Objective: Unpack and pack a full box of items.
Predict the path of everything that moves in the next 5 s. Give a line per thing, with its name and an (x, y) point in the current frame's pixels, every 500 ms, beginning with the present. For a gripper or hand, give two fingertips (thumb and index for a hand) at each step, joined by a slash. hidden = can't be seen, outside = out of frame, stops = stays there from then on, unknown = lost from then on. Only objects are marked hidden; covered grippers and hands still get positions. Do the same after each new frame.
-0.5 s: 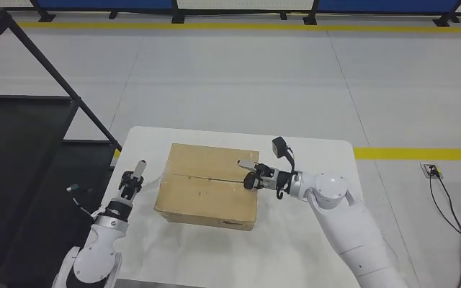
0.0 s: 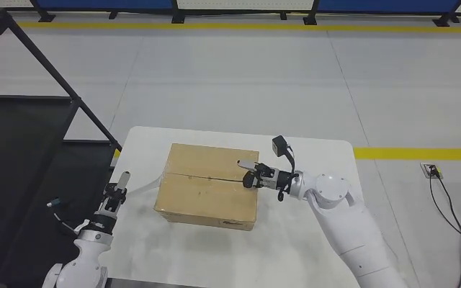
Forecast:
clear packing tape strip: (135, 192) (135, 192) (135, 192) (132, 189) (119, 173) (124, 157) (154, 156) (176, 159) (186, 169) (191, 174) (193, 175)
robot's left gripper: (116, 186)/(127, 173) (127, 206)/(131, 185) (141, 203)/(138, 178) (143, 188)/(133, 164) (127, 170)/(116, 151) (131, 156)/(126, 142) (153, 152)/(157, 142) (166, 151)/(175, 142) (176, 152)/(186, 146) (178, 154)/(187, 145) (132, 167)/(129, 159)
robot's right gripper: (239, 161)/(245, 179) (238, 162)/(244, 180) (238, 166)/(245, 184) (238, 167)/(245, 185) (241, 168)/(247, 186) (243, 166)/(248, 185) (251, 163)/(250, 179) (262, 166)/(258, 180) (263, 166)/(258, 180) stops

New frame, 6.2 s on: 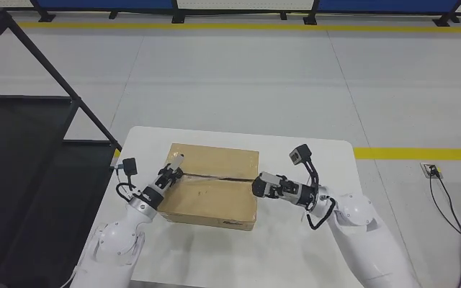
robot's left gripper: (176, 168)/(182, 155) (178, 170)/(185, 159) (179, 169)/(185, 158) (172, 168)/(176, 156) (135, 172)/(128, 158) (121, 181)/(108, 167) (115, 187)/(99, 174) (118, 190)/(102, 177) (127, 188)/(113, 176) (132, 187)/(120, 175) (136, 185)/(125, 173)
robot's right gripper: (262, 174)/(253, 185) (238, 143)/(239, 167) (220, 153)/(233, 177) (218, 160)/(232, 178) (215, 171)/(215, 171) (202, 176)/(202, 176) (187, 177)/(187, 177) (179, 179)/(179, 179) (179, 178)/(180, 178) (195, 176)/(195, 176) (212, 177)/(213, 178)

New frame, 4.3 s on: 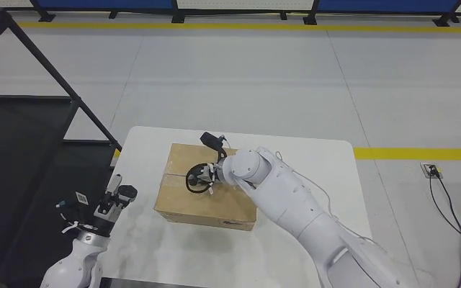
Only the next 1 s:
robot's left gripper: (130, 188)/(117, 176) (134, 186)/(123, 174) (137, 184)/(126, 171)
robot's right gripper: (188, 176)/(188, 176) (204, 177)/(204, 177) (226, 177)/(226, 177)

